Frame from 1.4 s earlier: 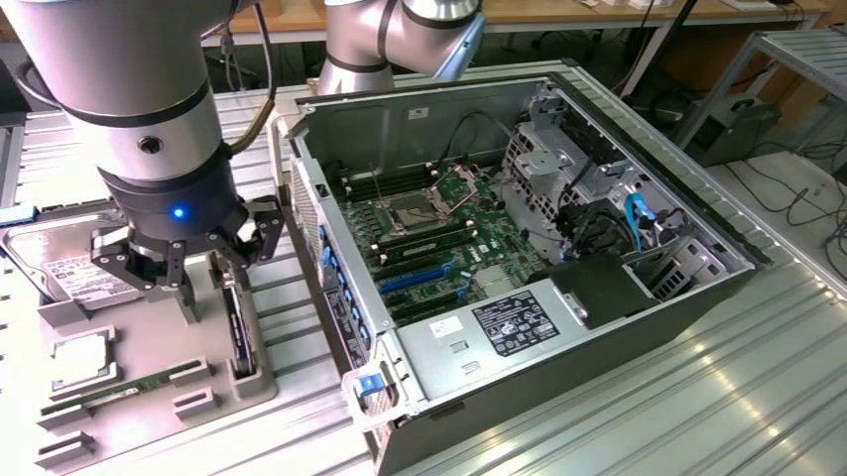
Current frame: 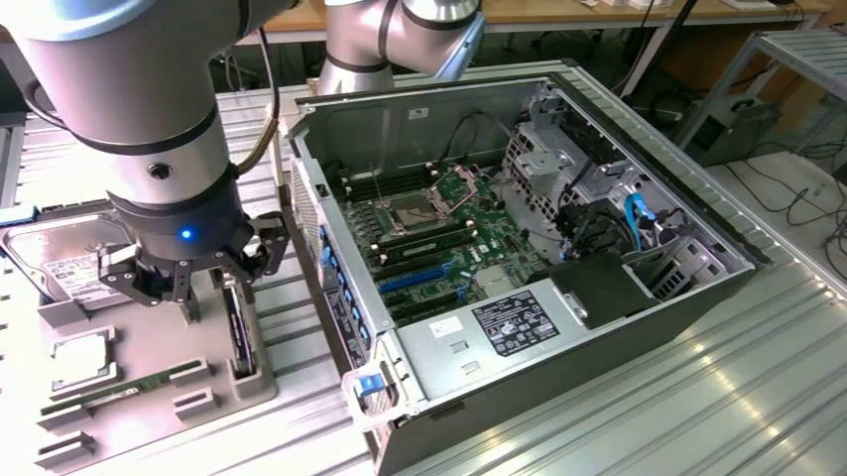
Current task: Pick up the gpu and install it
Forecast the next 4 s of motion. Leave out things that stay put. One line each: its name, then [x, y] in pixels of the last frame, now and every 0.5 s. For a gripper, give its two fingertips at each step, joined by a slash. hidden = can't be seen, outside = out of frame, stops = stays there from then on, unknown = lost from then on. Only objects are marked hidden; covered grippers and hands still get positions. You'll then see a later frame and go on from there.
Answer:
gripper: [248, 298]/[199, 312] [253, 300]/[205, 314] [258, 303]/[210, 316] [259, 306]/[212, 319] [259, 306]/[213, 319] [259, 305]/[213, 318] [259, 309]/[214, 322] stops

